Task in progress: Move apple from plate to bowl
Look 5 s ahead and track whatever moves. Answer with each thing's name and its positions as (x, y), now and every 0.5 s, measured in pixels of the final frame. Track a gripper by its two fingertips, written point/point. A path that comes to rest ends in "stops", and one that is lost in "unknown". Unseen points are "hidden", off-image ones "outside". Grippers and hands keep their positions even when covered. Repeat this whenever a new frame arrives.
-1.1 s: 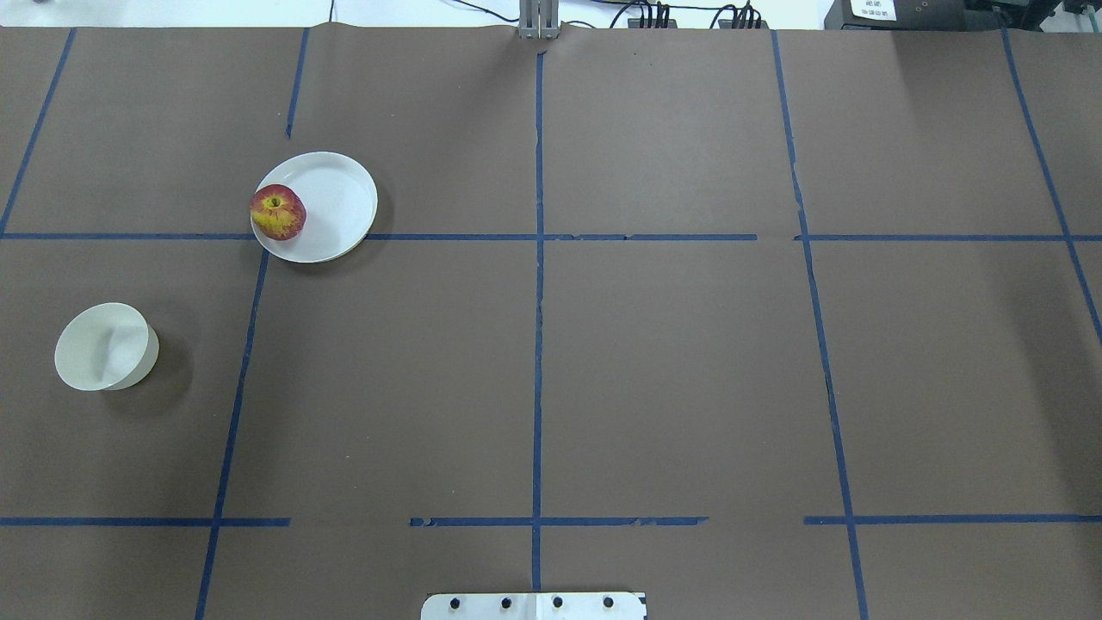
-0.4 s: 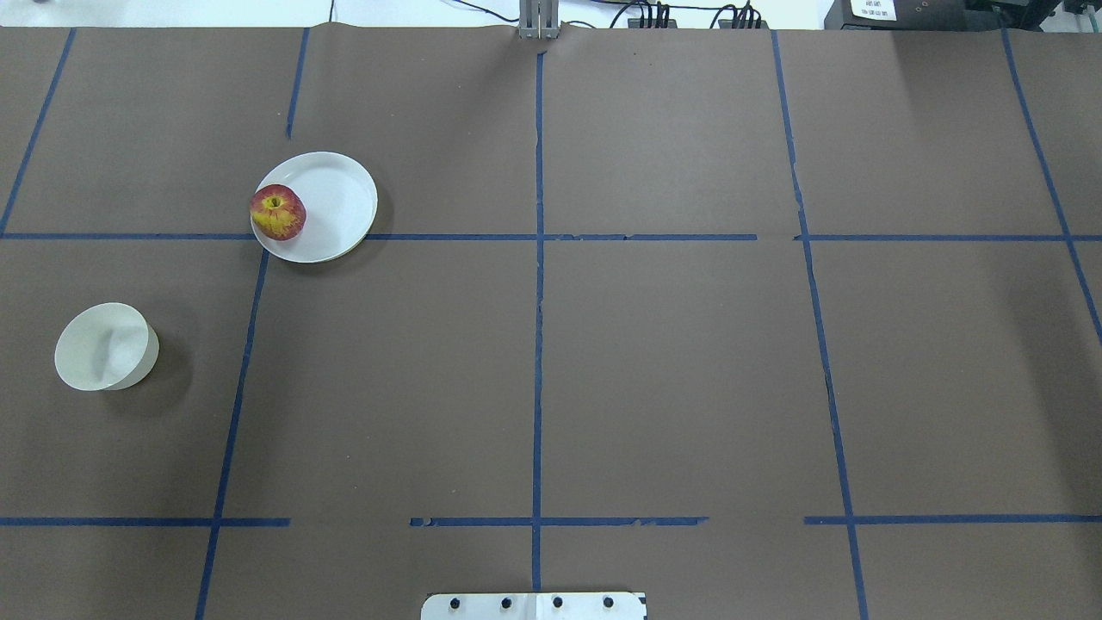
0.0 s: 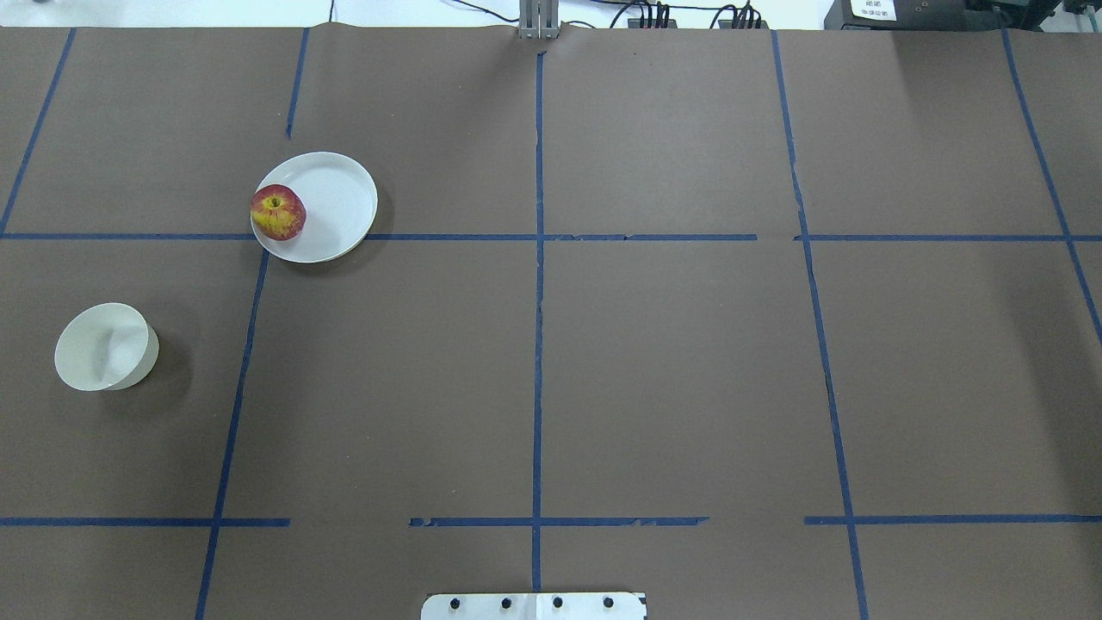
red-yellow apple: (277, 212) (277, 212) (277, 212) (277, 212) (277, 212) (277, 212) (277, 212) (277, 212) (277, 212) (276, 210) (224, 194)
robot's left gripper: outside outside/(53, 154) (162, 167)/(228, 167) (231, 195)/(293, 195) (242, 209)/(303, 209) (246, 222)/(306, 222) (242, 208)/(302, 208) (243, 200)/(303, 200) (247, 204)/(306, 204) (258, 206)/(304, 206) (235, 176)/(282, 174)

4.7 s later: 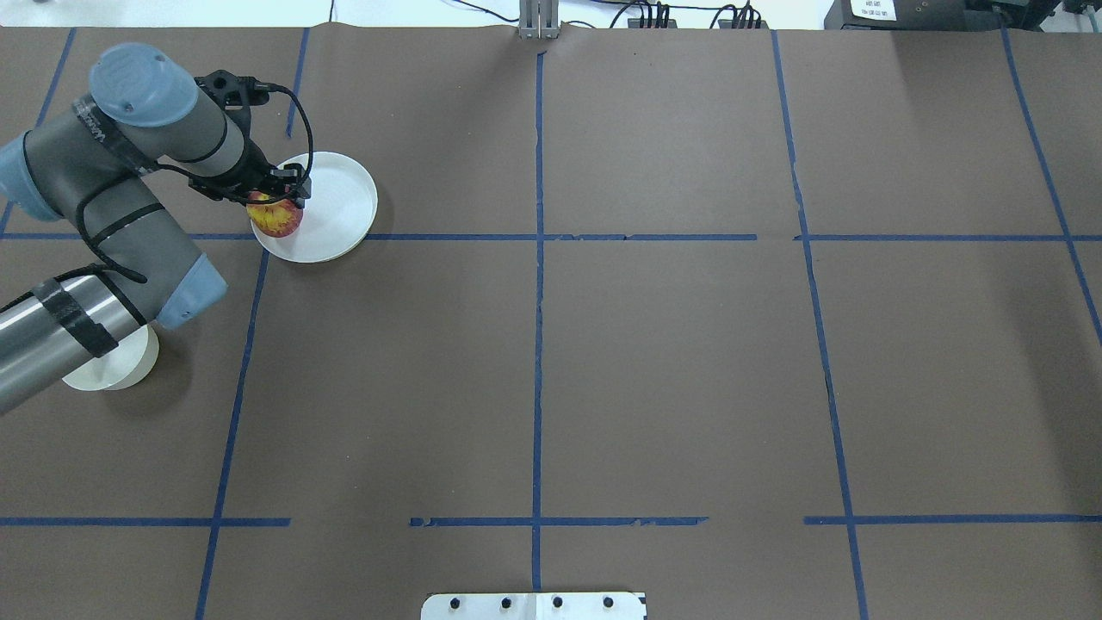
red-yellow apple: (274, 208) (192, 185) (94, 207) (12, 280) (47, 304) (80, 325) (98, 338) stops
robot's left gripper: (254, 202)/(299, 202) (207, 157)/(257, 156) (53, 194)/(110, 198) outside/(25, 273) (26, 296)/(75, 292) (59, 318)/(108, 314) (71, 336)/(122, 333) (66, 338)/(130, 334) outside/(39, 298) outside outside

